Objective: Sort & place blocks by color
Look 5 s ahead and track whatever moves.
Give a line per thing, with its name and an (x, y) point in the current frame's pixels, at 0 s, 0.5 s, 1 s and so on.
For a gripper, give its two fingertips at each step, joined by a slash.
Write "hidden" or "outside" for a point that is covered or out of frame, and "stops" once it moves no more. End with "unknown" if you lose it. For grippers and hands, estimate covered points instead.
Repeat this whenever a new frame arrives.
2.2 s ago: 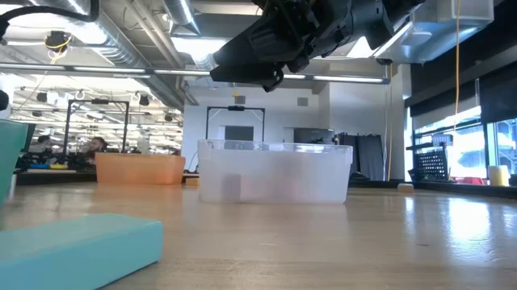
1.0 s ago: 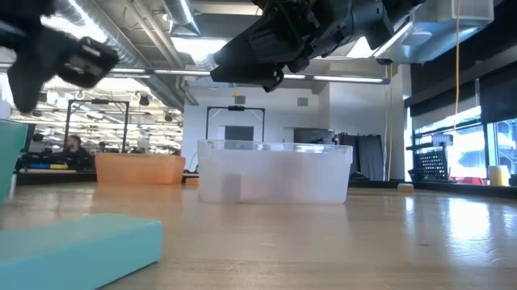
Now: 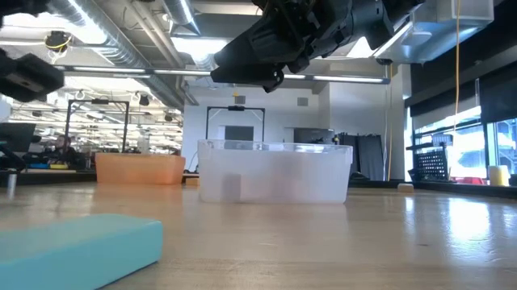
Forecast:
natural wooden block: (406, 188) (406, 188) (406, 188) (406, 188) (406, 188) (406, 188) (403, 187) (400, 187) (397, 187) (392, 186) (370, 187)
robot's left gripper: outside outside (48, 70)/(21, 63) (94, 84)/(80, 82) (108, 89)/(97, 88) (123, 85)/(113, 86) (132, 92)/(124, 93) (131, 94)/(123, 95) stops
robot's right gripper: (217, 61)/(213, 77) (237, 73)/(234, 86) (280, 78)/(287, 88) (343, 121)/(360, 120) (371, 134)/(389, 129) (381, 164)/(399, 160) (390, 192)/(408, 191) (392, 194)/(411, 192) (390, 192)/(406, 191) (390, 191)/(402, 189) (377, 195)/(388, 194)

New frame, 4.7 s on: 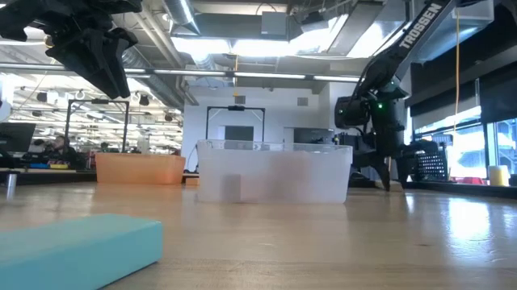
natural wooden block: (389, 186) (361, 184) (331, 163) (300, 136) (285, 131) (270, 126) (270, 135) (270, 141) (269, 141) (263, 166) (258, 185)
robot's right gripper: (386, 192)/(398, 190) (374, 197)/(384, 196) (342, 169)/(351, 168) (314, 127)/(322, 131) (312, 108)/(318, 117) (302, 127)/(307, 134) (304, 142)/(308, 149) (306, 143)/(309, 150) (304, 142)/(308, 149) (302, 139)/(305, 148) (289, 112)/(291, 129)

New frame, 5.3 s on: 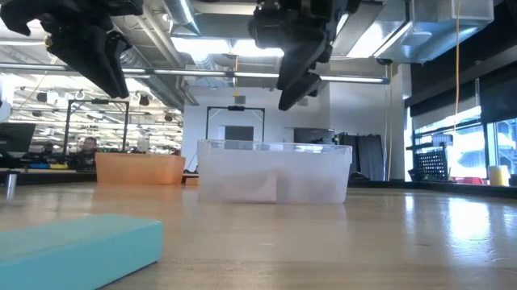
robot's left gripper: (127, 95)/(120, 95) (120, 96)/(113, 92) (106, 86)/(99, 78) (59, 43)/(46, 22) outside (56, 40)/(22, 11) outside (111, 34)/(101, 9) (91, 38)/(79, 11) (111, 28)/outside (138, 46)/(153, 18)
robot's right gripper: (281, 88)/(283, 107) (290, 83)/(284, 98) outside/(247, 13) (233, 62)/(206, 75) (310, 63)/(278, 84) (341, 97)/(332, 102) (342, 65)/(339, 71) (349, 18)/(347, 29) (345, 4)/(341, 21) (365, 13)/(347, 32) (366, 18)/(348, 36)

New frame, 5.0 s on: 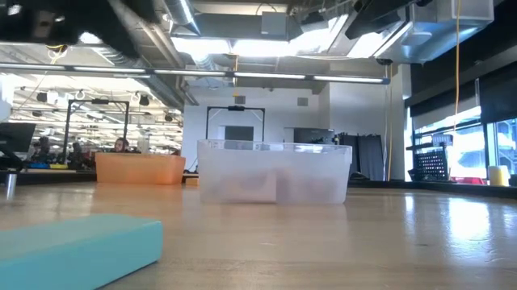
robot's left gripper: (138, 46)/(153, 18) (60, 54)/(78, 21) (28, 62)/(83, 21) (39, 142)/(117, 61) outside/(75, 128) (22, 81)/(85, 25) (5, 150)/(68, 118) (64, 172)/(122, 140) (36, 212)/(96, 189) (33, 240)/(101, 214) outside/(67, 271)
robot's right gripper: (366, 18)/(348, 36) (366, 17)/(348, 35) (366, 17)/(348, 35) (362, 12)/(345, 31) (361, 10)/(344, 30) (360, 9)/(343, 29) (359, 7)/(342, 28) stops

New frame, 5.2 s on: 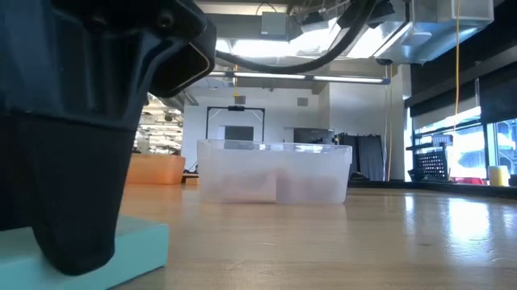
teal block: (76, 255) (54, 237) (44, 231) (44, 230) (44, 229) (44, 228) hidden hidden hidden hidden hidden
robot's left gripper: outside/(40, 281) outside/(19, 272) outside/(20, 265) outside/(25, 264) (20, 245)/(42, 259) (29, 242)/(32, 255) (48, 209)/(36, 220) outside outside outside outside
robot's right gripper: (357, 4)/(340, 25) (357, 4)/(340, 25) (357, 4)/(340, 25) (357, 4)/(340, 25) (357, 4)/(340, 25) (357, 4)/(340, 25) (357, 4)/(340, 25) (355, 2)/(339, 23) outside/(333, 15) stops

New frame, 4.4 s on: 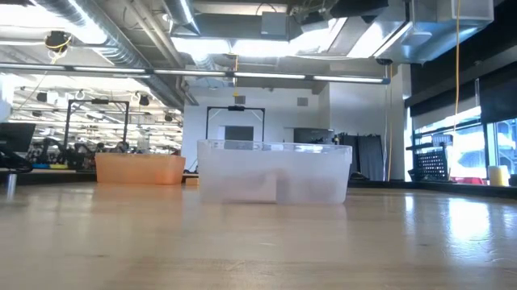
robot's left gripper: outside outside outside outside outside outside outside (93, 30)/(102, 25) (198, 60)/(207, 51) (202, 120)/(211, 114) (204, 162)/(215, 162)
robot's right gripper: outside/(333, 14) outside/(333, 14) outside/(333, 14) outside/(333, 14) outside/(333, 14) outside/(333, 14) outside/(329, 7) outside outside/(299, 13) (295, 7)/(302, 25) (300, 16)/(307, 32)

